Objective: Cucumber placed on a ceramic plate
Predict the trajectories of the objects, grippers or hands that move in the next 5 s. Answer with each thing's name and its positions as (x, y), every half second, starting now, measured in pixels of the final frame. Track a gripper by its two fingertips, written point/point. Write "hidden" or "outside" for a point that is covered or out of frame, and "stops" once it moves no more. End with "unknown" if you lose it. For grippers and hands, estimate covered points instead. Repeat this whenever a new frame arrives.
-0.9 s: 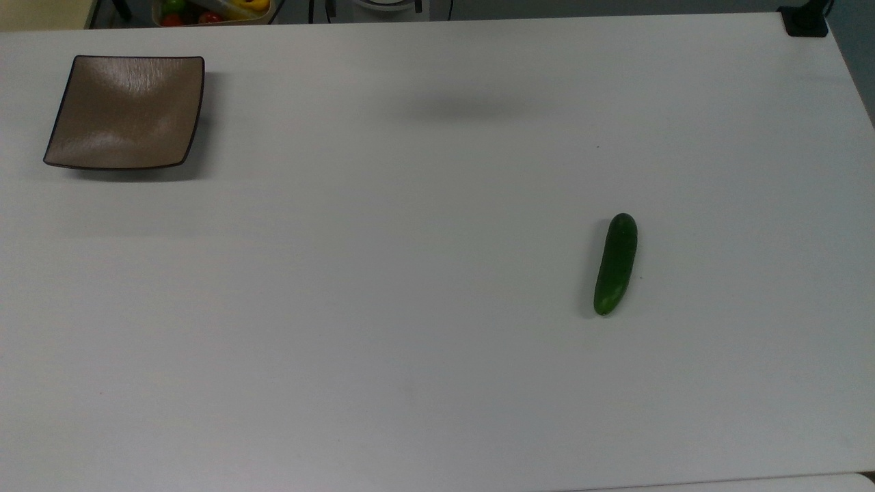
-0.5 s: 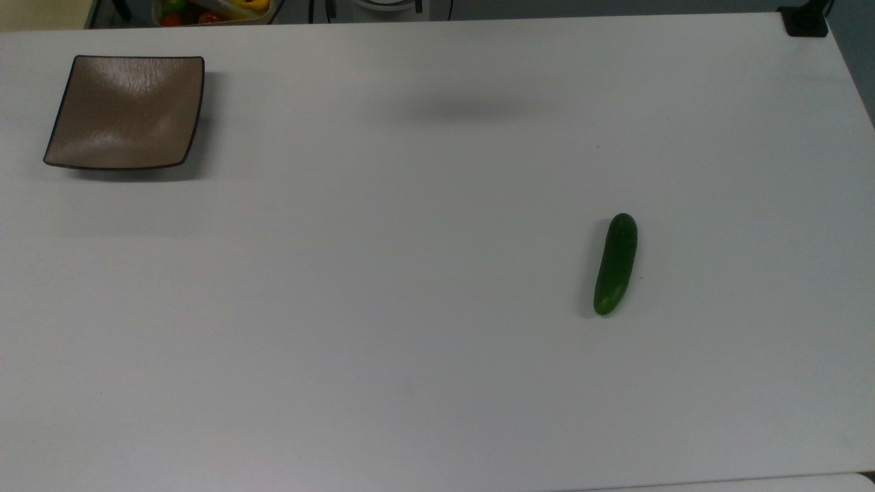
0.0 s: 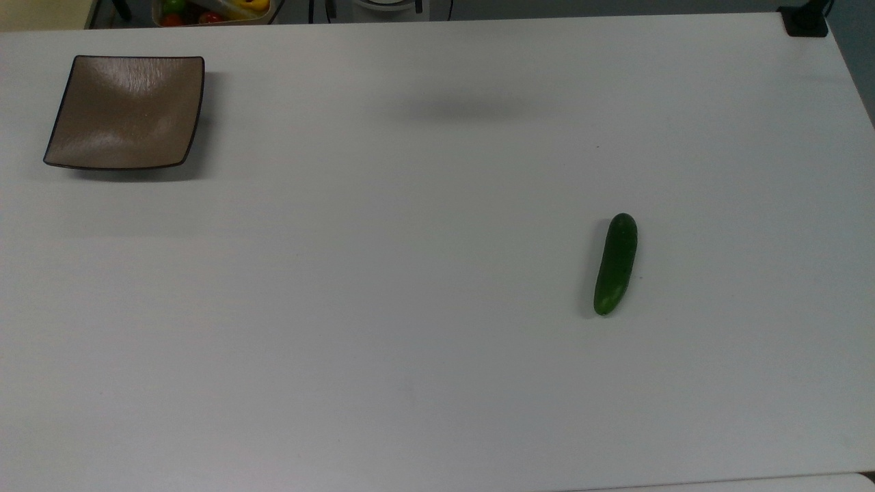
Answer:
green cucumber: (617, 264) (617, 264) (617, 264) (617, 264) (617, 264) (617, 264) (617, 264) (619, 266) (623, 266) (601, 229) (538, 135)
gripper: (336, 14)/(414, 10) (352, 33)/(428, 30) (452, 80)/(528, 88) (536, 162)/(606, 171) (586, 236)/(654, 242) (595, 260)/(660, 262) (590, 266)/(652, 267) (595, 268)/(648, 268) (606, 271)/(635, 272) (594, 245)/(627, 246) (520, 137)/(557, 139)

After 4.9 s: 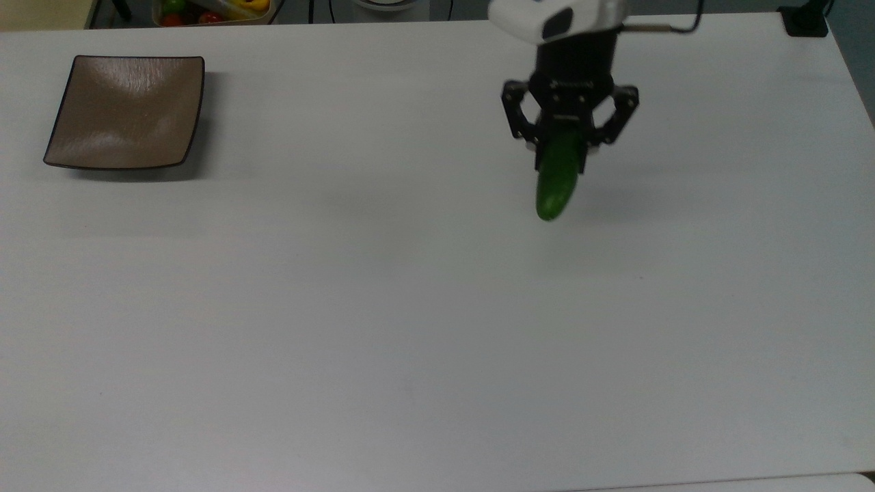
green cucumber: (559, 163) (469, 49) (301, 26) (166, 52) (123, 107) (133, 125) (142, 122) stops
gripper: (541, 167)/(577, 170) (445, 44)/(482, 40) (294, 21)/(329, 15) (132, 44)/(166, 42) (103, 119)/(134, 120) (104, 123)/(148, 123) (82, 92)/(147, 91) outside outside (330, 24)/(406, 16) (312, 42)/(388, 29)

